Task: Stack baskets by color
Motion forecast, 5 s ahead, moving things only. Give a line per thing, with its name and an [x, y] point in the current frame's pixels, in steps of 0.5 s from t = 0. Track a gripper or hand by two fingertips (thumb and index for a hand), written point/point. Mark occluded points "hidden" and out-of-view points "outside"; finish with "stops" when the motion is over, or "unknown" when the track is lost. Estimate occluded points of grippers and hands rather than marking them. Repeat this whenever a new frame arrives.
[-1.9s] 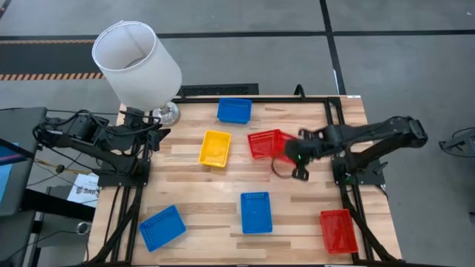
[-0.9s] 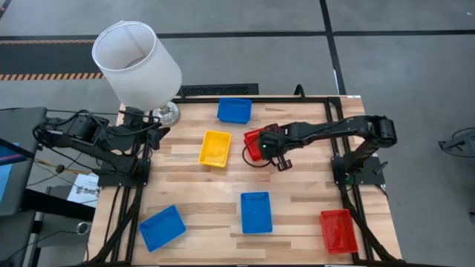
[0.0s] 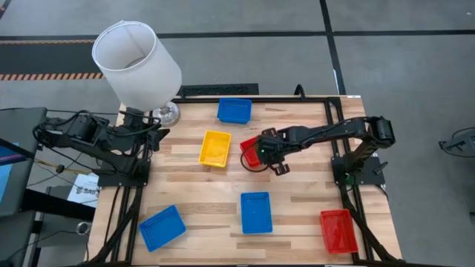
red plastic basket: [338, 231] [338, 231] [338, 231] [338, 230] [337, 229] [323, 211] [294, 155] [273, 139] [265, 144] [262, 147] [261, 150]
robot's right gripper: [268, 157]/[266, 152] [286, 165]/[291, 156] [314, 210]/[325, 205] [319, 229]/[330, 225] [317, 229]/[324, 227] [311, 211]/[311, 211] [299, 148]/[299, 148] [277, 147]/[277, 147] [268, 153]/[268, 152] [266, 159]/[266, 158] [267, 162]/[266, 160]

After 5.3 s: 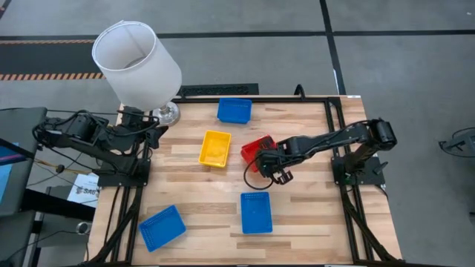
robot's right gripper: [268, 164]/[266, 160] [273, 165]/[269, 158] [267, 167]/[265, 162] [267, 162]/[266, 161] [270, 158]/[270, 158] [272, 160]/[272, 159] [269, 161]/[268, 160] [271, 162]/[270, 161] [269, 162]/[265, 157] [274, 172]/[277, 163] [275, 205]/[283, 198]

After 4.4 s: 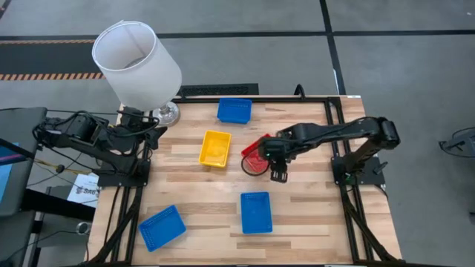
blue plastic basket: [256, 212] [256, 212] [256, 212] [257, 213] [258, 205] [255, 137] [252, 85] [246, 92] [239, 99] [243, 106] [248, 111]
blue plastic basket: [235, 111] [235, 111] [235, 111] [235, 111] [235, 111] [235, 111] [235, 111] [235, 111] [236, 111] [240, 114] [244, 117]
robot's left gripper: [159, 124]/[167, 128] [160, 127]/[168, 130] [158, 120]/[166, 123] [157, 118]/[165, 122] [156, 117]/[165, 121] [156, 117]/[165, 121] [156, 118]/[165, 121] [156, 118]/[165, 120] stops
robot's right gripper: [273, 168]/[274, 158] [277, 199]/[285, 192] [266, 216]/[275, 211] [266, 216]/[275, 211] [269, 208]/[269, 208] [265, 129]/[265, 129] [256, 73]/[256, 73] [242, 91]/[242, 91] [242, 94]/[242, 94] [241, 96]/[241, 95] [247, 101]/[247, 100]

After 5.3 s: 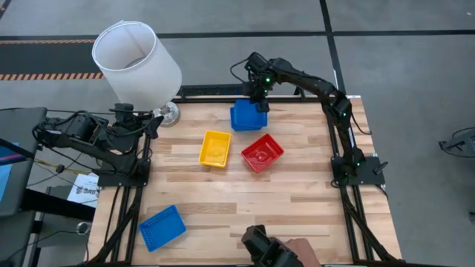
blue plastic basket: [163, 228] [163, 228] [163, 228] [163, 228] [163, 228] [164, 225] [186, 195] [191, 148] [197, 114] [203, 98] [209, 88]
human hand: [284, 256]/[278, 243] [284, 254]/[272, 234] [282, 258]/[273, 241] [281, 262]/[275, 247] [281, 266]/[277, 253] [286, 263]/[281, 250] [291, 266]/[286, 251] outside outside outside outside
robot's left gripper: [155, 116]/[164, 117] [155, 116]/[164, 117] [168, 160]/[175, 166] [158, 199]/[164, 208] [159, 209]/[165, 216] [160, 215]/[161, 216] [177, 193]/[177, 193] [185, 149]/[185, 149] [184, 117]/[184, 117] [196, 94]/[196, 94] [197, 89]/[197, 89]
robot's right gripper: [249, 104]/[249, 103] [250, 104]/[249, 98] [246, 82]/[247, 73] [246, 84]/[248, 76] [245, 89]/[247, 80] [247, 88]/[249, 80] [248, 84]/[251, 77] [245, 82]/[248, 76] [228, 78]/[231, 71] [218, 82]/[221, 74] [226, 78]/[230, 70]

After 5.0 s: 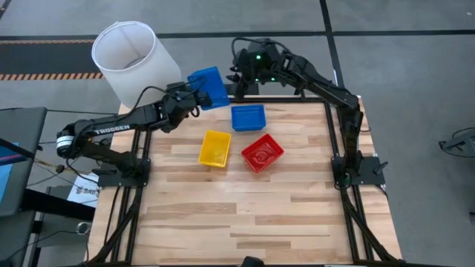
blue plastic basket: [209, 88] [209, 85] [211, 85] [212, 85] [220, 88] [243, 86] [249, 111] [250, 116] [254, 115] stops
human hand: outside outside outside outside outside [288, 265]/[283, 252] [282, 263]/[274, 250] [282, 265]/[272, 254] [284, 265]/[275, 252] [283, 265]/[273, 253] [282, 264]/[271, 250]
robot's left gripper: [197, 89]/[197, 89] [198, 86]/[198, 86] [199, 86]/[199, 86] [201, 88]/[202, 88] [209, 95]/[218, 97] [210, 104]/[218, 109] [205, 107]/[212, 112] stops
robot's right gripper: [226, 78]/[230, 70] [221, 84]/[225, 76] [224, 82]/[226, 79] [226, 81]/[226, 81] [229, 83]/[229, 83] [250, 77]/[250, 77] [251, 98]/[251, 98] [251, 105]/[251, 105] [255, 103]/[255, 103] stops

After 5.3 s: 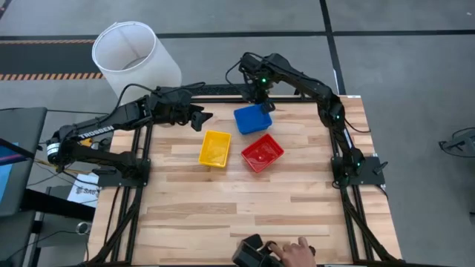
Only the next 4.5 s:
robot's left gripper: [204, 108]/[211, 114] [188, 91]/[195, 95] [141, 96]/[147, 102] [127, 107]/[130, 115] [162, 120]/[162, 129] [180, 132]/[179, 141] [182, 136]/[183, 145] [181, 134]/[184, 143] [183, 135]/[184, 144] [187, 143]/[188, 153]
robot's right gripper: [255, 105]/[254, 101] [260, 91]/[260, 83] [305, 108]/[303, 99] [306, 124]/[303, 116] [332, 126]/[330, 118] [316, 138]/[313, 132] [305, 144]/[304, 137] [317, 144]/[315, 136] [305, 150]/[303, 143] [301, 155]/[299, 148]

